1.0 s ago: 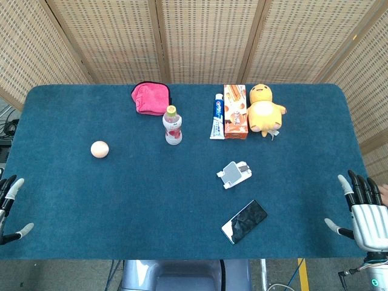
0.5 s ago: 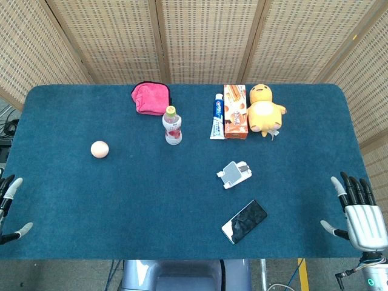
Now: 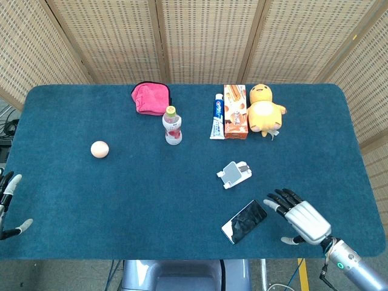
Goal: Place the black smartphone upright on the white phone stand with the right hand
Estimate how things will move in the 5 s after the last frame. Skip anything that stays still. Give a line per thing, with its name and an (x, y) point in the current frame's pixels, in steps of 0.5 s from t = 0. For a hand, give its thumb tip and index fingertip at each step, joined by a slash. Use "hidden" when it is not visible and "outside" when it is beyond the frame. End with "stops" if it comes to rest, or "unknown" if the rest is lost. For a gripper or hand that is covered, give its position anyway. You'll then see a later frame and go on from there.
black smartphone: (244, 222) (244, 222) (244, 222) (244, 222) (243, 222) (240, 222) (236, 208) (233, 186) (233, 172) (235, 166) (236, 167)
right robot hand: (282, 239)/(264, 201) (261, 239)/(237, 211) (260, 230)/(236, 206) (261, 231)/(237, 208) (255, 229)/(236, 210) (253, 229)/(235, 210) (249, 215)/(233, 196) (244, 194)/(228, 178) (242, 182)/(224, 167) (243, 176)/(223, 162) (247, 174)/(222, 165)

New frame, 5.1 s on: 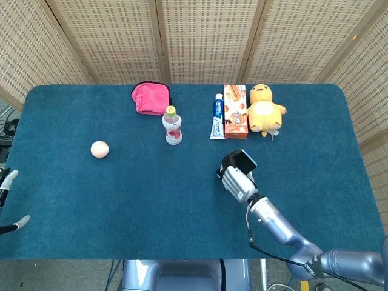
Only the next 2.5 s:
right robot hand: (248, 173)/(222, 166) (247, 178)/(222, 169) (246, 178)/(221, 170) (238, 178)/(233, 168) (250, 175)/(252, 151) (287, 196)/(276, 156)

